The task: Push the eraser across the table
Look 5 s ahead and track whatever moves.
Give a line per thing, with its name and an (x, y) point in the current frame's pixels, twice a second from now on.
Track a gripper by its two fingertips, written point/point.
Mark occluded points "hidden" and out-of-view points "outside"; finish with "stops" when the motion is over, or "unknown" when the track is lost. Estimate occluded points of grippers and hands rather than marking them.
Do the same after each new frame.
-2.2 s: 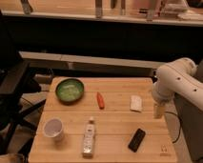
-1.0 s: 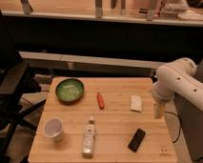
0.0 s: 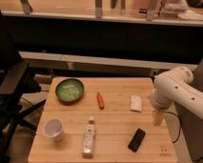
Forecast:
robot's right gripper: (156, 125)/(149, 101) (154, 128)/(147, 104) (153, 132)/(145, 108) (151, 136)/(143, 112) (150, 138)/(142, 114) (147, 136)/(142, 120) (145, 133)/(143, 127) (145, 133)/(144, 132) (144, 135)/(144, 133) (143, 136)/(143, 134) (142, 137)/(141, 135)

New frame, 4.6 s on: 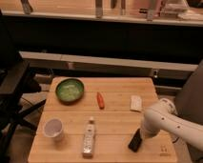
black eraser: (137, 140) (137, 140) (136, 140) (135, 139) (134, 139) (134, 139) (133, 139) stops
robot's right gripper: (143, 136)/(142, 134) (141, 137)/(141, 135) (140, 137)/(139, 135) (138, 136)/(138, 135) (138, 136)/(138, 135) (138, 136)/(137, 134) (137, 136)/(137, 134) stops

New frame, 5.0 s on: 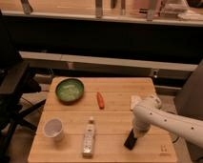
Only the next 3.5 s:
black eraser: (133, 138) (133, 138) (132, 137) (131, 136) (129, 135) (127, 135) (125, 134) (120, 134)
robot's right gripper: (136, 135)/(136, 133) (136, 134)/(135, 132) (134, 133)/(134, 131) (134, 132)/(134, 131) (133, 132)/(132, 130) (130, 131)/(130, 130) (128, 130)/(127, 129) (121, 130)/(121, 129)

